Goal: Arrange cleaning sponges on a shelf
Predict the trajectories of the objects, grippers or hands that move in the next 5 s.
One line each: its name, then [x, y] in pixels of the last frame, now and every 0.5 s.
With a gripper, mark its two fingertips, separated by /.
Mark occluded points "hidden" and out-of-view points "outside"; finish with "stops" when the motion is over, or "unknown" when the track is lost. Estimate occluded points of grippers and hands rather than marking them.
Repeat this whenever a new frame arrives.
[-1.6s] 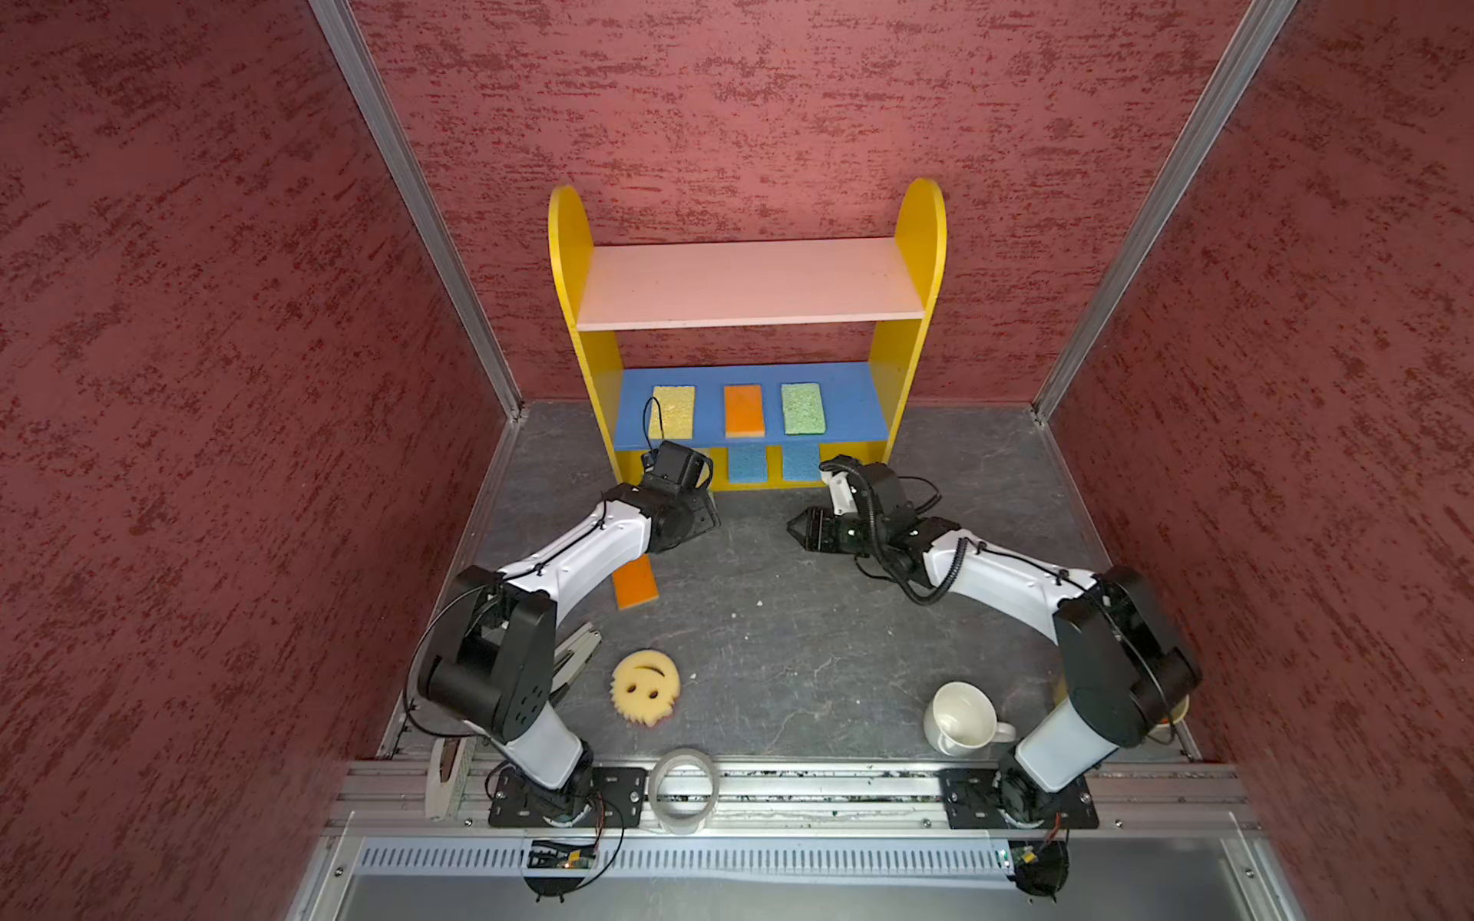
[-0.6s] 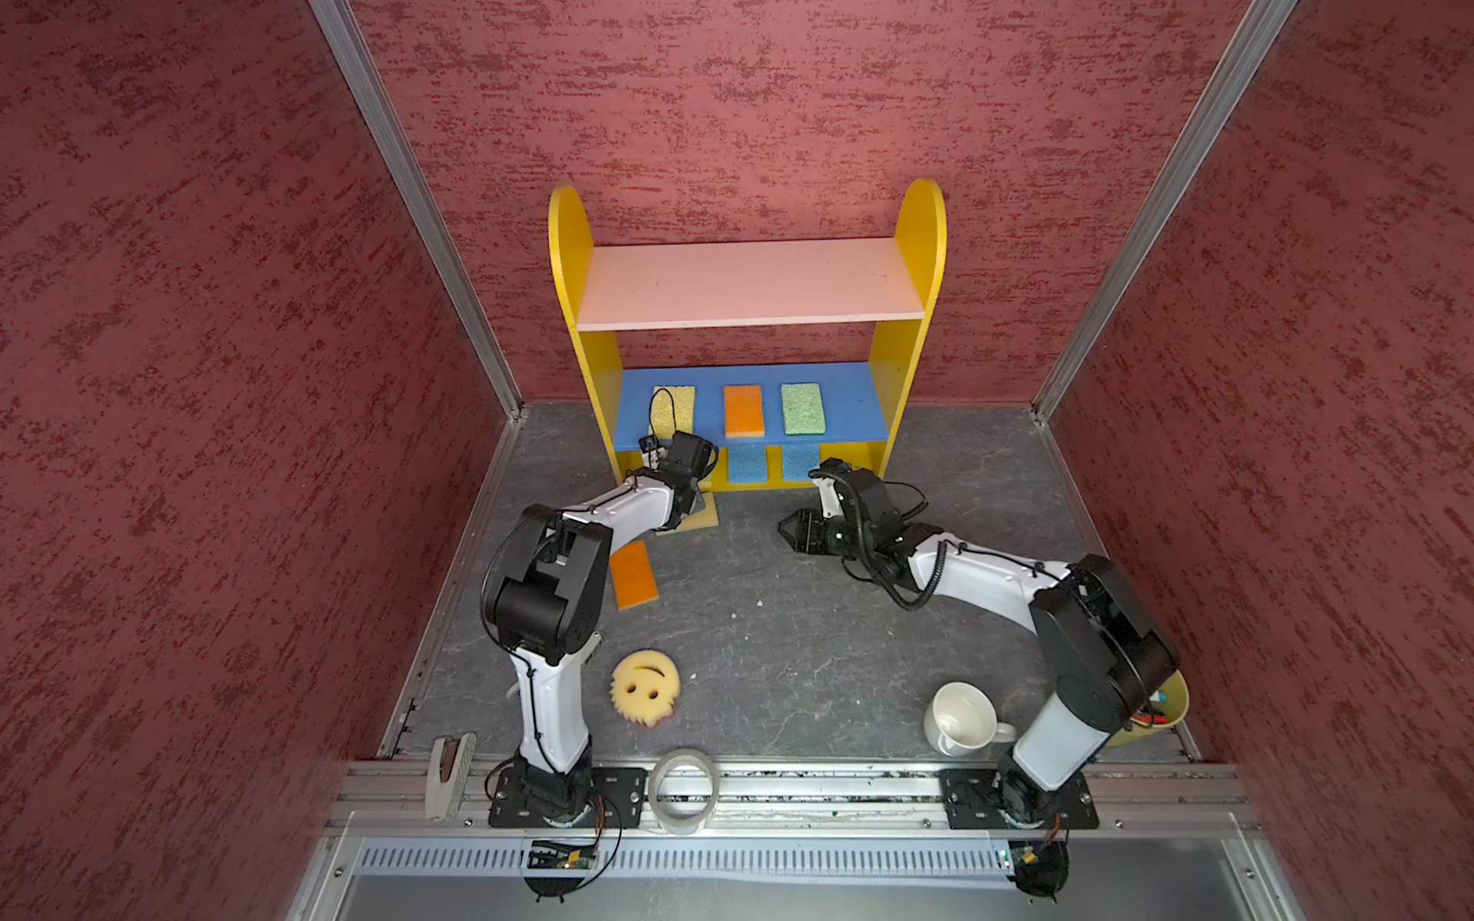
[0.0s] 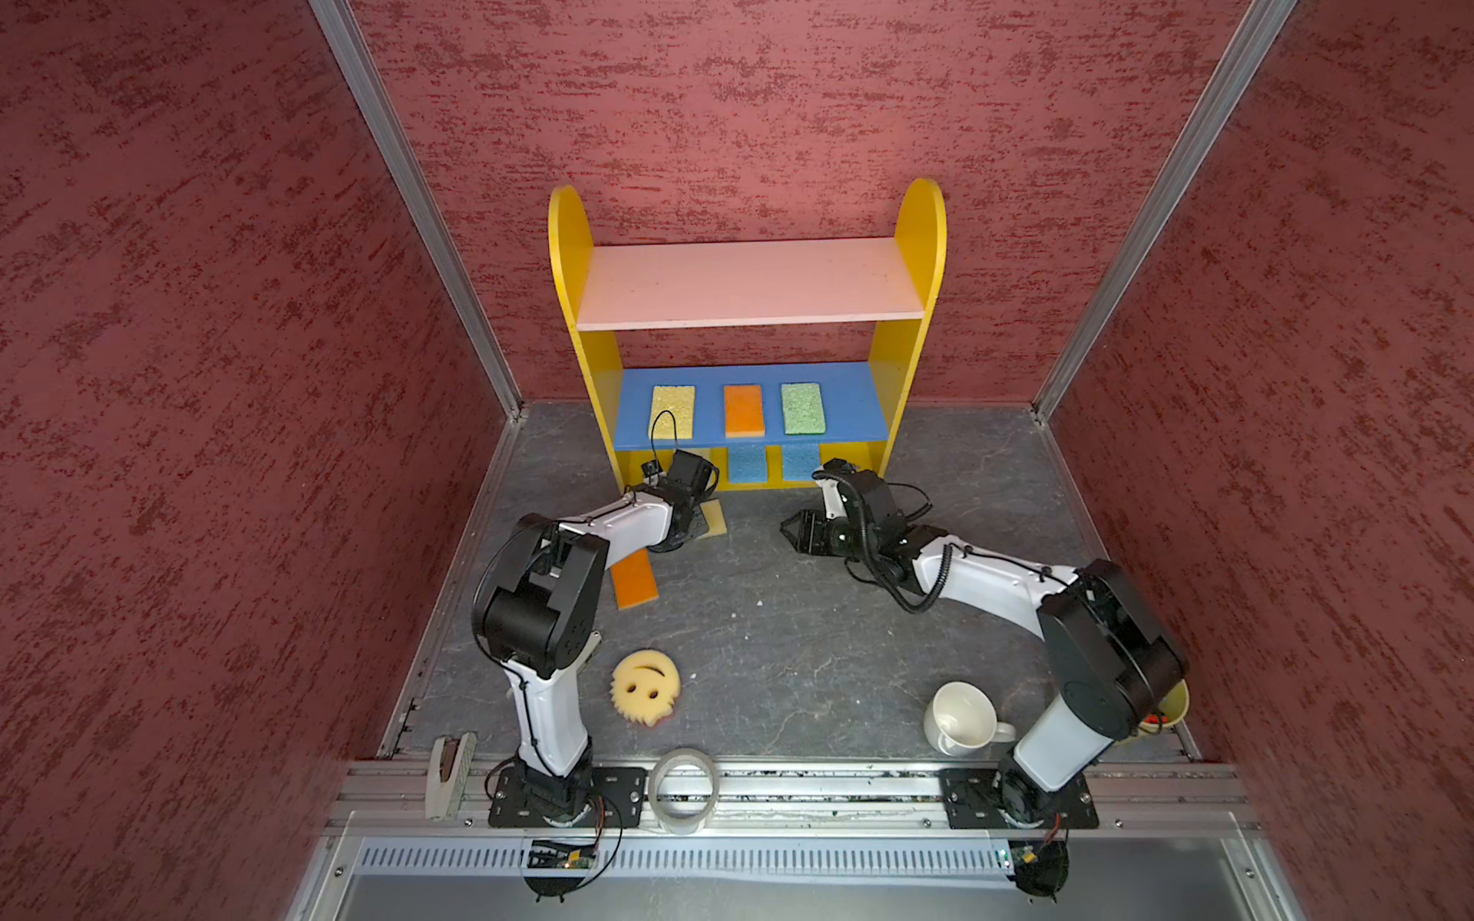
yellow sponge with green backing: [696, 520] [707, 526] [719, 532] [722, 534] [730, 534] [733, 534] [736, 534] [737, 542] [737, 539] [740, 513] [745, 463]
robot's left gripper: [675, 532]/[680, 530] [708, 536]/[719, 530] [681, 528]/[681, 528] [688, 508]/[688, 508] [703, 539]/[703, 539] [705, 530]/[710, 527] [716, 537]/[725, 531] [720, 540]/[726, 536] [723, 541]/[739, 530] [694, 518]/[724, 500] [709, 477]/[736, 462]
robot's right gripper: [782, 527]/[804, 529] [782, 556]/[804, 558] [762, 560]/[762, 560] [743, 563]/[744, 563] [751, 543]/[759, 546] [763, 533]/[779, 541] [747, 535]/[763, 544] [737, 536]/[747, 545] [750, 551]/[750, 551] [753, 521]/[754, 521] [760, 451]/[760, 451]

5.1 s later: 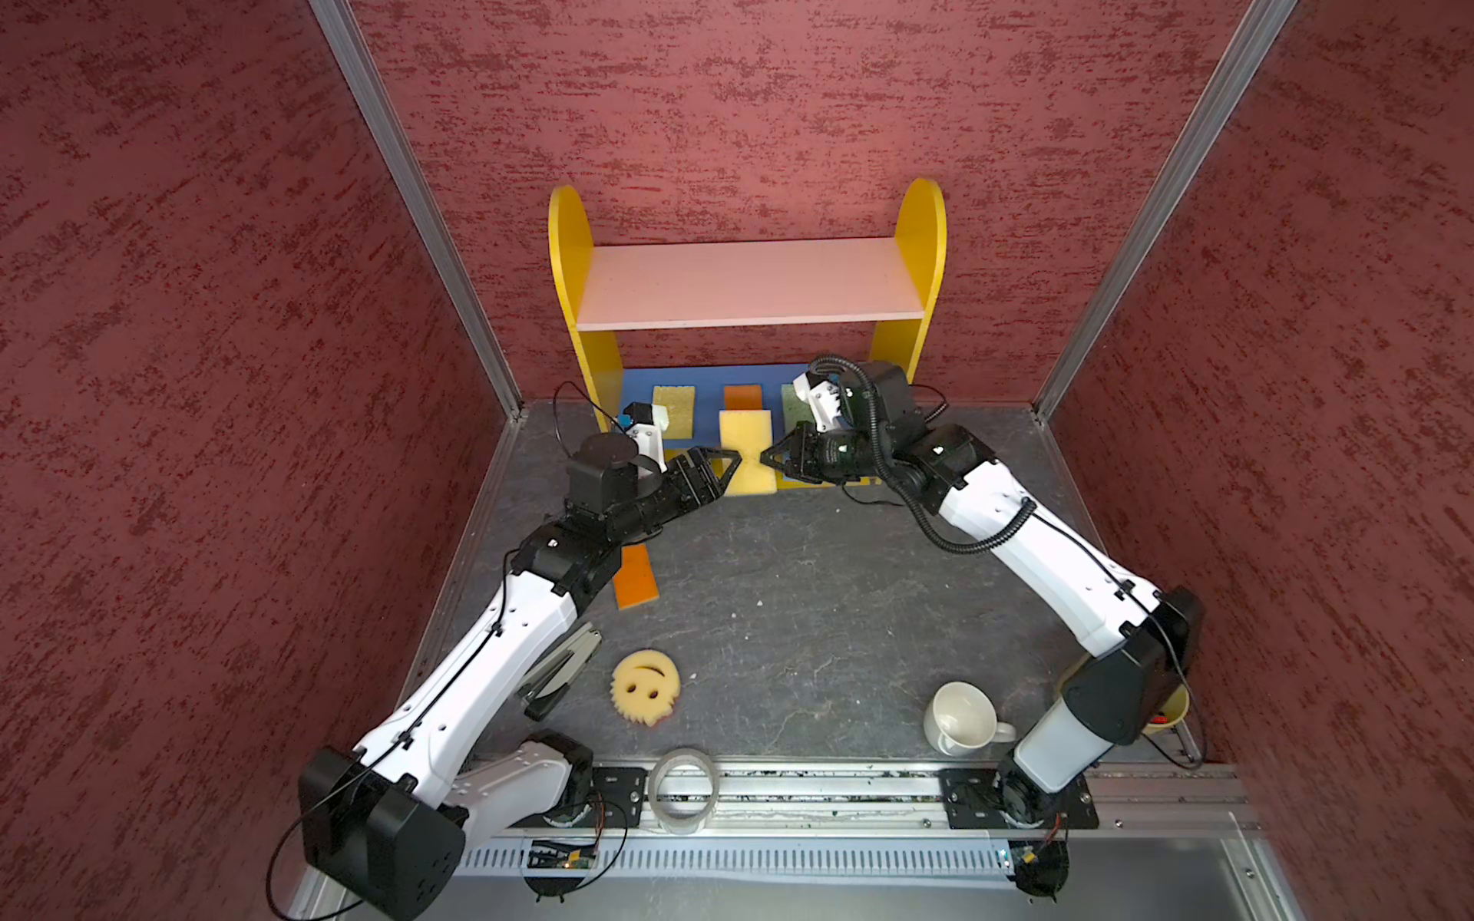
yellow sponge with green backing: [746, 451] [744, 469] [744, 465] [744, 465] [732, 416] [719, 358] [701, 278] [693, 267] [697, 273] [705, 280] [713, 285]
robot's left gripper: [711, 472]/[738, 458] [719, 470]/[742, 458] [716, 474]/[741, 462] [729, 462]/[733, 459] [724, 457]/[725, 456] [705, 344]/[706, 343] [685, 271]/[686, 270] [678, 263]/[679, 263] [672, 278]/[687, 269] [656, 278]/[691, 256] [717, 284]/[717, 284]
robot's right gripper: [763, 458]/[763, 458] [761, 480]/[761, 480] [760, 470]/[761, 470] [757, 474]/[760, 476] [764, 467]/[775, 473] [826, 450]/[839, 456] [827, 488]/[841, 493] [824, 501]/[838, 506] stops

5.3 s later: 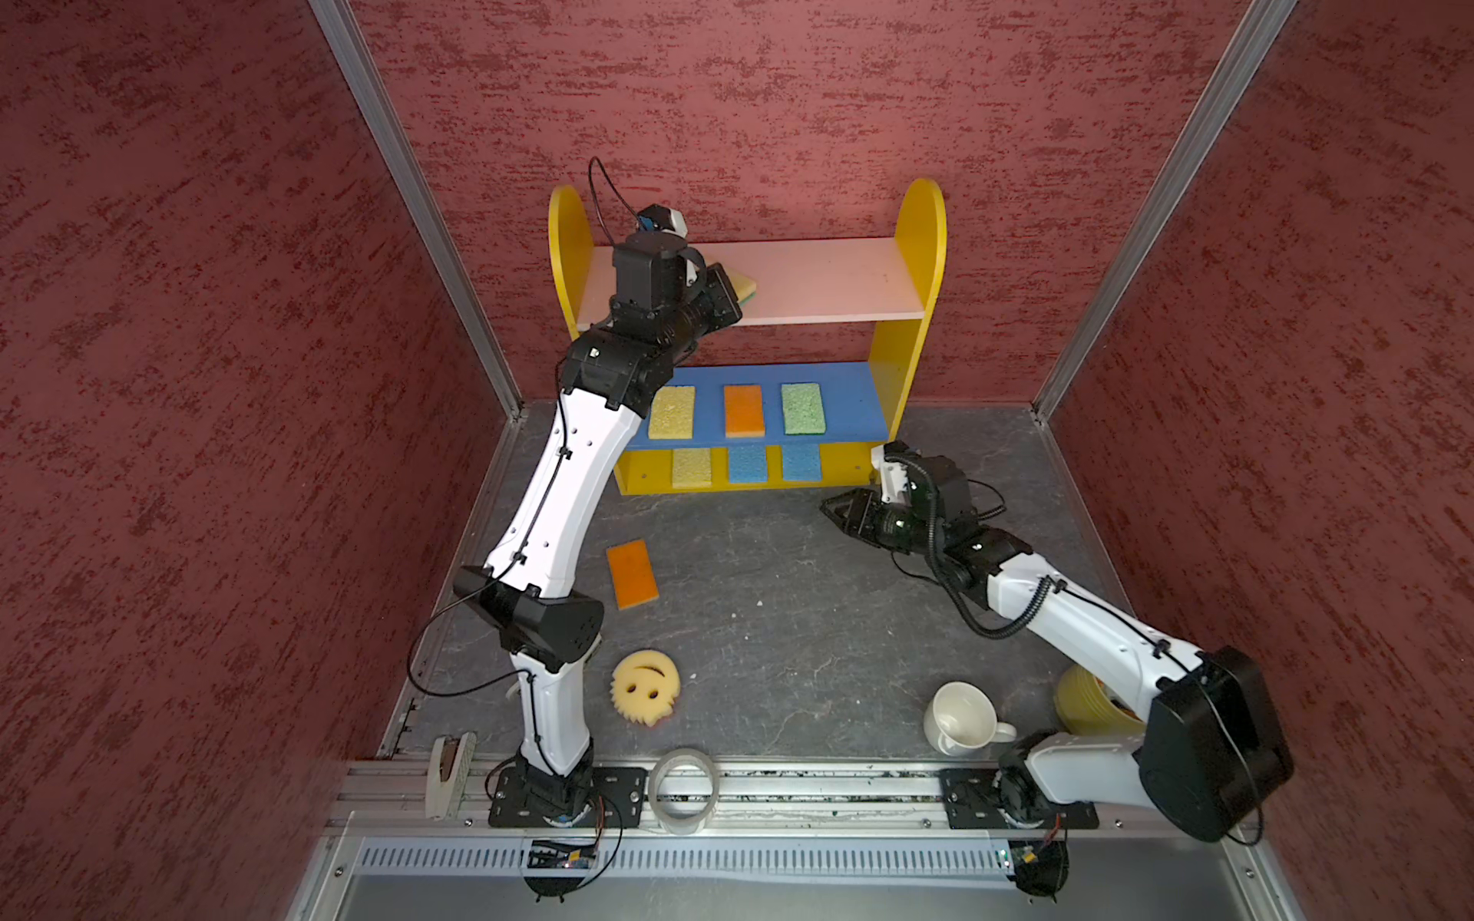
yellow sponge with green backing: [716, 283] [713, 283] [706, 282] [695, 279] [693, 279] [694, 278] [694, 276] [687, 273] [681, 266] [679, 276] [663, 282]
robot's left gripper: [726, 283]/[729, 281] [761, 305]/[762, 305] [724, 304]/[725, 304] [648, 288]/[649, 288] [696, 284]/[732, 274] [673, 279]/[721, 268] [656, 297]/[688, 287] [660, 297]/[672, 291] [666, 292]/[668, 291] [669, 299]/[669, 299] [645, 309]/[645, 309]

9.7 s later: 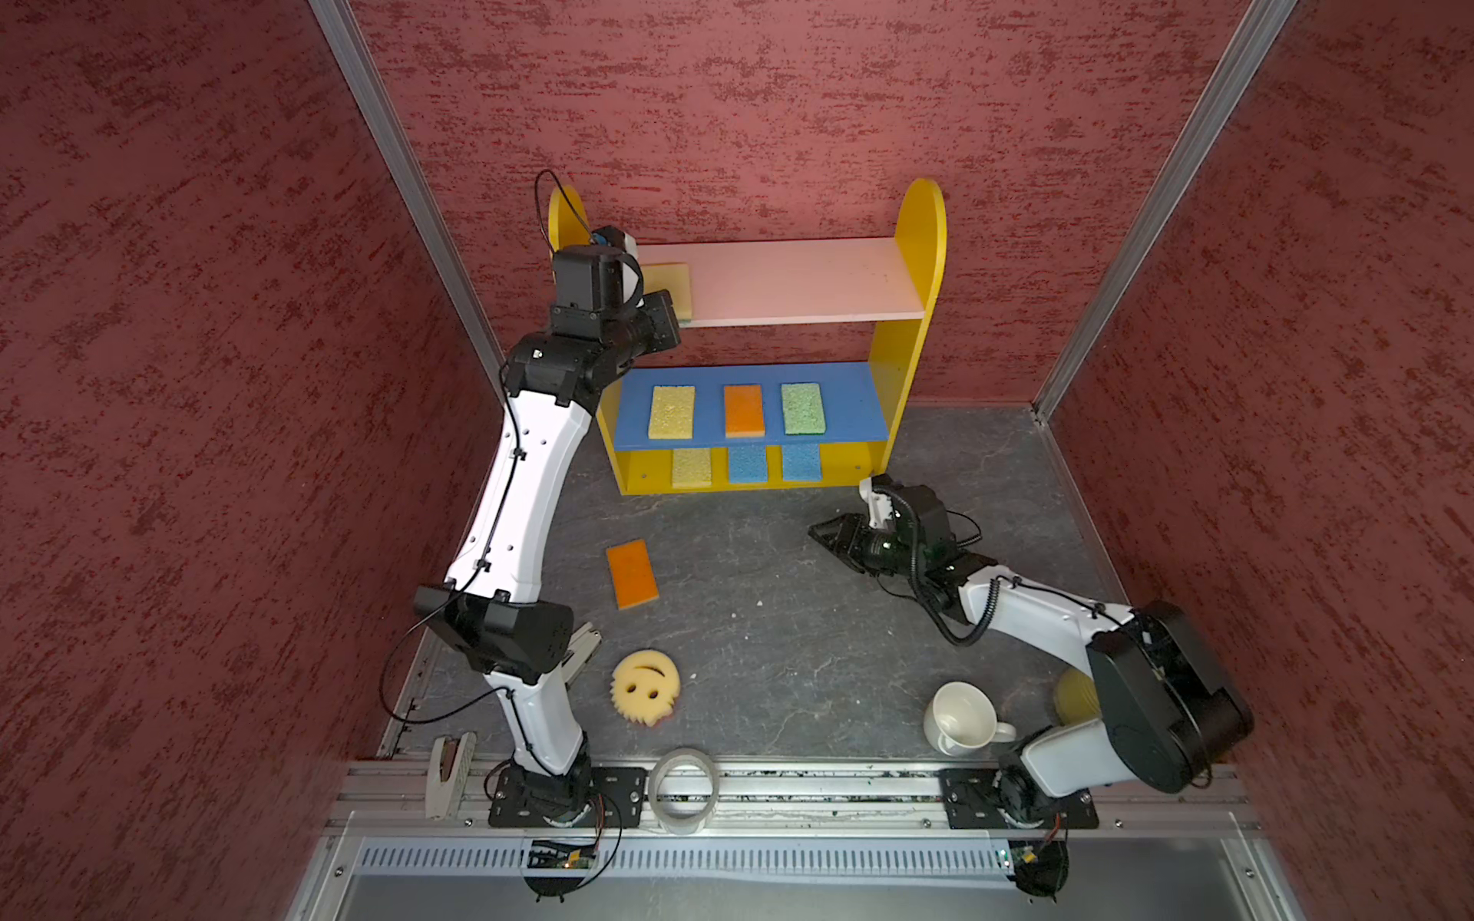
orange sponge: [631, 576] [631, 576] [631, 576] [631, 576] [631, 576] [632, 574] [637, 568] [640, 566] [642, 565] [644, 564] [663, 513]
robot's left gripper: [667, 312]/[668, 312] [664, 315]/[664, 315] [693, 338]/[694, 338] [615, 522]/[660, 508] [613, 589]/[651, 571] [617, 581]/[636, 567] [624, 575]/[628, 572] [632, 573]/[632, 573] [606, 575]/[640, 554] [628, 576]/[639, 569] [639, 547]/[640, 546]
robot's right gripper: [810, 530]/[820, 538] [810, 530]/[820, 539] [809, 533]/[820, 541] [783, 608]/[803, 608] [768, 637]/[789, 633] [761, 628]/[783, 623] [764, 626]/[786, 623] [765, 623]/[787, 620] [764, 622]/[786, 620] [766, 617]/[787, 616] [765, 610]/[787, 609]

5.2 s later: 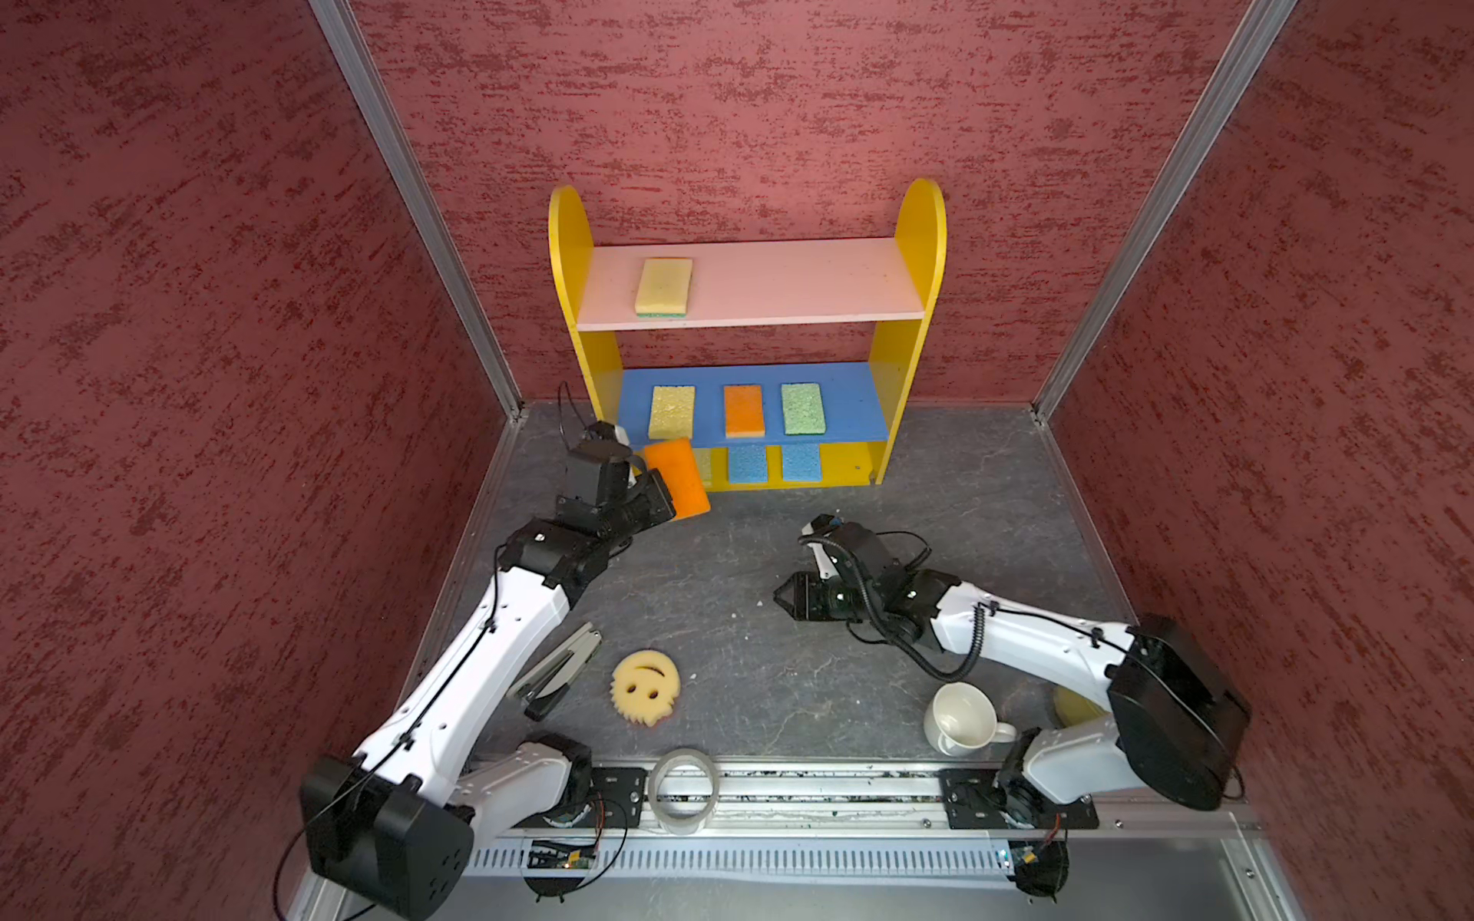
orange sponge: [675, 481] [737, 378] [752, 293] [744, 277] [734, 280] [740, 285] stops
robot's left gripper: [663, 488]/[665, 487] [722, 386]/[725, 385] [743, 294]/[746, 293] [724, 289]/[728, 288] [719, 288]/[723, 288] [720, 288]/[723, 287] [717, 286]/[720, 285] [716, 284]/[721, 283] [715, 285]/[724, 282] [709, 285]/[731, 277] [702, 288]/[733, 276]
robot's right gripper: [775, 597]/[797, 597] [792, 575]/[814, 576] [789, 572]/[810, 572] [792, 504]/[814, 500] [748, 290]/[773, 285] [773, 295]/[793, 296] [759, 315]/[769, 315] [753, 319]/[754, 318] [740, 322]/[740, 322] [743, 317]/[743, 317] [749, 314]/[749, 313]

